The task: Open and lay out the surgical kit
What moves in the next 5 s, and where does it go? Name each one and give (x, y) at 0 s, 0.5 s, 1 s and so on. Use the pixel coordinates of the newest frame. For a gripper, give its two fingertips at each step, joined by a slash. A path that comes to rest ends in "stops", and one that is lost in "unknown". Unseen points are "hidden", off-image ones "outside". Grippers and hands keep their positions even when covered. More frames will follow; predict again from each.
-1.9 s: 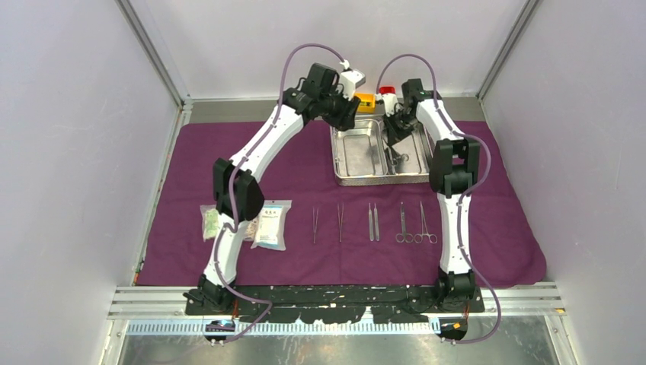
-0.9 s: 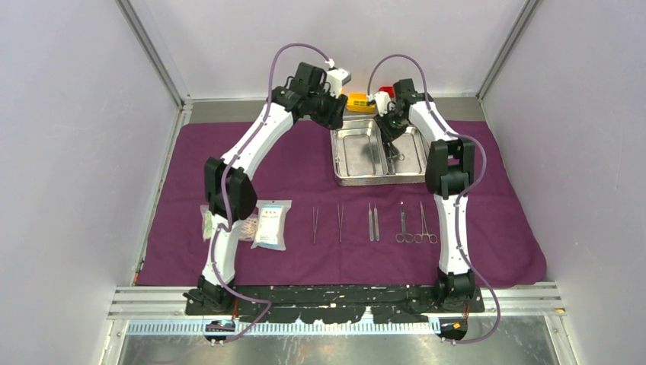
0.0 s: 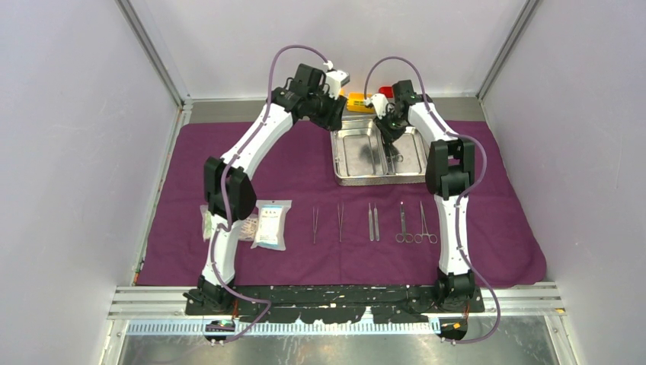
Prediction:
ring-handled steel forceps: (394, 152) (403, 150) (410, 150) (413, 151) (414, 151) (417, 153) (418, 156) stops
robot's right gripper: (386, 143)/(389, 141) (392, 141)/(392, 141) (404, 141)/(404, 141) (405, 143)/(408, 140) (408, 142)/(408, 142) (409, 149)/(412, 147) (412, 155)/(417, 152) (417, 153)/(417, 153) (419, 148)/(422, 147) (418, 162)/(427, 156) (420, 165)/(427, 157)

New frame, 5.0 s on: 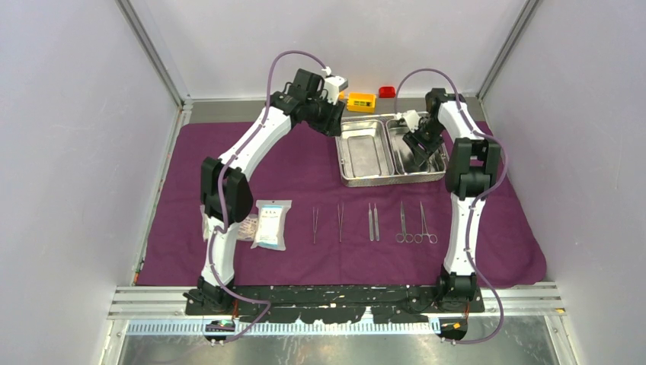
ring-handled steel forceps: (422, 156) (420, 154) (418, 152) (412, 146) stops
robot's left gripper: (331, 128)/(340, 133) (331, 128)/(340, 133) (331, 128)/(340, 133) (343, 122)/(352, 126) (379, 139)/(388, 143) (358, 157)/(366, 161) (325, 142)/(333, 146) (316, 142)/(325, 147) (315, 134)/(325, 139) stops
robot's right gripper: (420, 165)/(427, 157) (423, 162)/(424, 162) (418, 155)/(418, 155) (408, 148)/(410, 147) (413, 143)/(418, 142) (428, 131)/(435, 130) (422, 133)/(431, 132) (388, 150)/(396, 147) (390, 155)/(397, 152) (388, 156)/(395, 153) (386, 153)/(391, 152)

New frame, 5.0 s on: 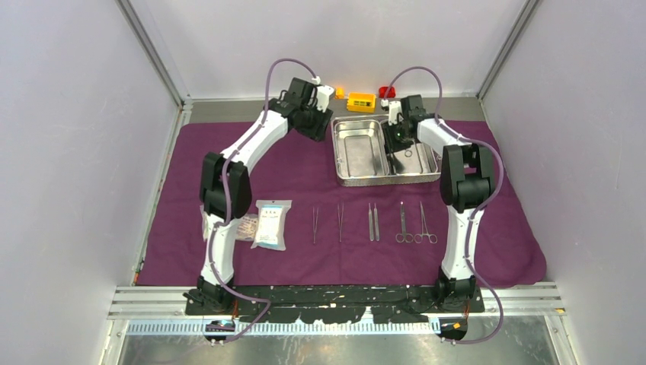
slim steel tweezers: (394, 158) (394, 158) (399, 146) (405, 134) (399, 129) (384, 139) (376, 146) (375, 149) (373, 150) (371, 153) (354, 179)
robot's left gripper: (314, 133)/(324, 138) (312, 134)/(322, 139) (313, 131)/(323, 136) (321, 130)/(331, 134) (354, 129)/(363, 130) (371, 134)/(380, 129) (373, 147)/(383, 143) (373, 144)/(382, 142) (377, 147)/(382, 146) (378, 147)/(381, 147) (362, 178)/(364, 178)
robot's right gripper: (386, 153)/(391, 152) (390, 151)/(391, 151) (396, 152)/(396, 152) (409, 120)/(409, 120) (403, 109)/(403, 109) (382, 124)/(382, 124) (378, 124)/(378, 124) (377, 128)/(377, 128) (376, 129)/(376, 129) (377, 130)/(377, 130) (378, 132)/(385, 131)

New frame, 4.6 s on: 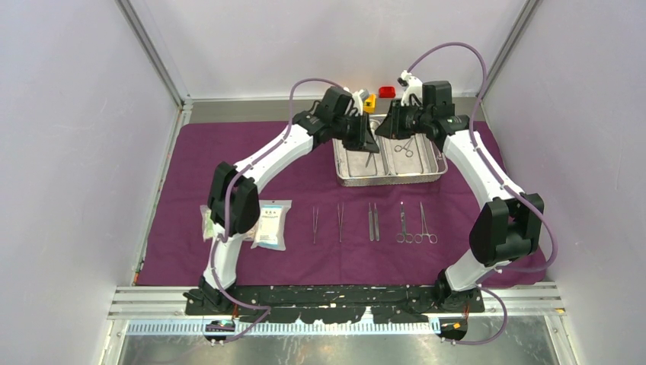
slim steel tweezers: (370, 153) (347, 189) (327, 220) (327, 222) (327, 223) stops
robot's left gripper: (377, 151)/(379, 151) (358, 191)/(360, 191) (330, 214)/(332, 214) (331, 215)/(332, 215) (328, 221)/(330, 221) stops
robot's right gripper: (376, 132)/(379, 132) (381, 133)/(389, 132) (402, 156)/(410, 154) (406, 156)/(415, 154) (409, 158)/(417, 155) stops

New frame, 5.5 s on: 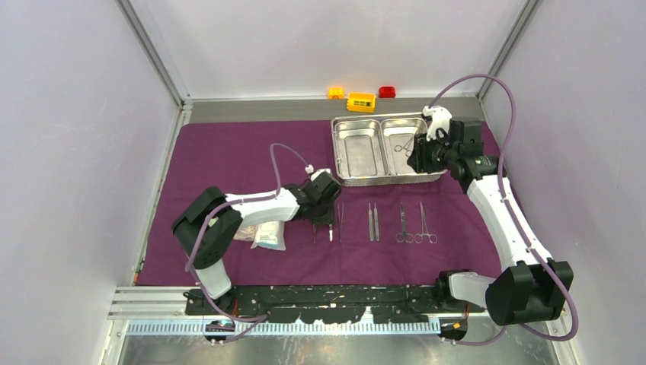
robot's left gripper: (327, 220)/(333, 220) (327, 210)/(333, 210) (327, 202)/(335, 203) (326, 204)/(332, 205) (326, 205)/(331, 205) (327, 205)/(330, 205) (327, 205)/(329, 205) (332, 201)/(332, 201) (325, 201)/(334, 202) (325, 207)/(332, 208) (326, 210)/(329, 210)

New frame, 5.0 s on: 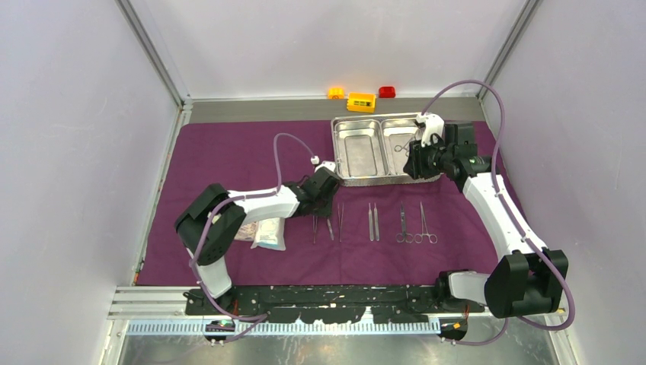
slim steel tweezers: (329, 225) (327, 222) (329, 204) (335, 168) (334, 164) (335, 164) (336, 165) (337, 172) (339, 179) stops
robot's left gripper: (326, 210)/(329, 210) (328, 210)/(329, 210) (327, 183)/(327, 183) (334, 148)/(334, 148) (335, 145)/(336, 145) (334, 144)/(334, 144) (333, 140)/(333, 140) (325, 143)/(332, 141) (326, 145)/(337, 142) (335, 153)/(343, 151) (343, 159)/(346, 158)
robot's right gripper: (405, 169)/(413, 167) (405, 169)/(413, 167) (392, 162)/(399, 159) (351, 162)/(356, 161) (336, 165)/(339, 165) (334, 165)/(337, 165) (330, 169)/(330, 169) (332, 171)/(332, 171) (336, 176)/(336, 176) stops

